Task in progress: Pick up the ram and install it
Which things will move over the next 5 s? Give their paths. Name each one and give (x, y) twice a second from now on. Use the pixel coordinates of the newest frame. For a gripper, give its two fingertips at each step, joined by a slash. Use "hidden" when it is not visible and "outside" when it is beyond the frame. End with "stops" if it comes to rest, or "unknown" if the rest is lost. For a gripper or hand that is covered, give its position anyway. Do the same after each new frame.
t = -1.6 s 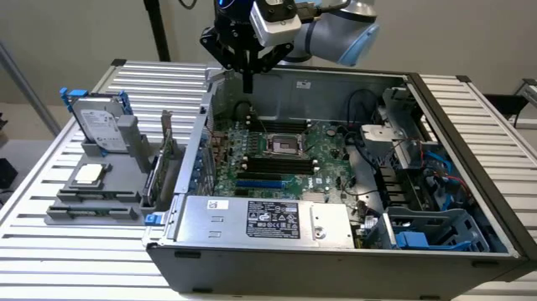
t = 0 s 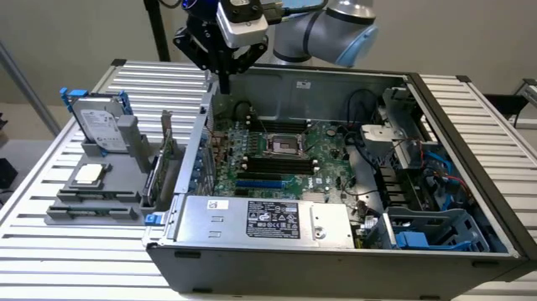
gripper: (226, 90)/(225, 90) (211, 91)/(211, 91) (196, 93)/(196, 93) (182, 94)/(181, 94) (166, 95)/(166, 95) (151, 97)/(151, 97) (136, 98)/(135, 98) (120, 99)/(120, 99) (104, 100)/(104, 100) (88, 102)/(88, 102) (77, 103)/(76, 103)

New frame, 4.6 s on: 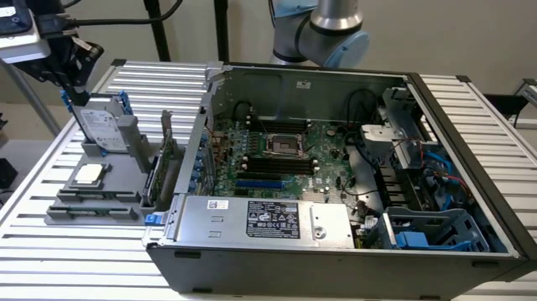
gripper: (85, 102)/(85, 102) (76, 103)/(76, 103) (71, 112)/(70, 112) (65, 124)/(64, 124) (64, 131)/(63, 131) stops

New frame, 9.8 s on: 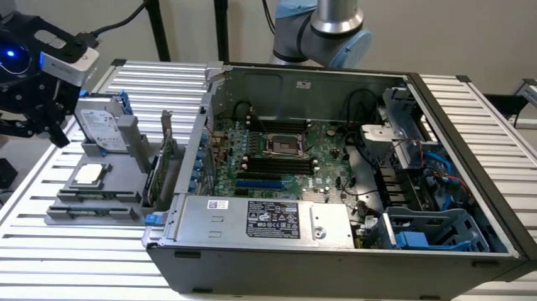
gripper: (61, 143)/(61, 143) (62, 144)/(61, 144) (62, 146)/(62, 146) (63, 148)/(62, 148) (63, 150)/(63, 150) (64, 152)/(64, 152) (66, 154)/(65, 154) (68, 156)/(68, 156) (71, 159)/(71, 160) (73, 162)/(73, 162) (74, 163)/(73, 163)

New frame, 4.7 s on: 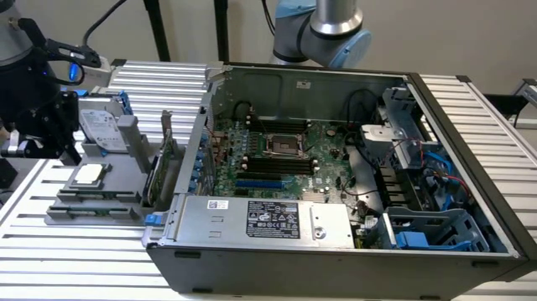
gripper: (73, 162)/(73, 162) (74, 163)/(73, 164) (78, 160)/(71, 170) (82, 160)/(72, 177) (85, 164)/(74, 180) (87, 168)/(77, 184) (88, 173)/(78, 189) (90, 178)/(80, 194) (91, 183)/(81, 199) (92, 188)/(83, 204) (94, 192)/(84, 209)

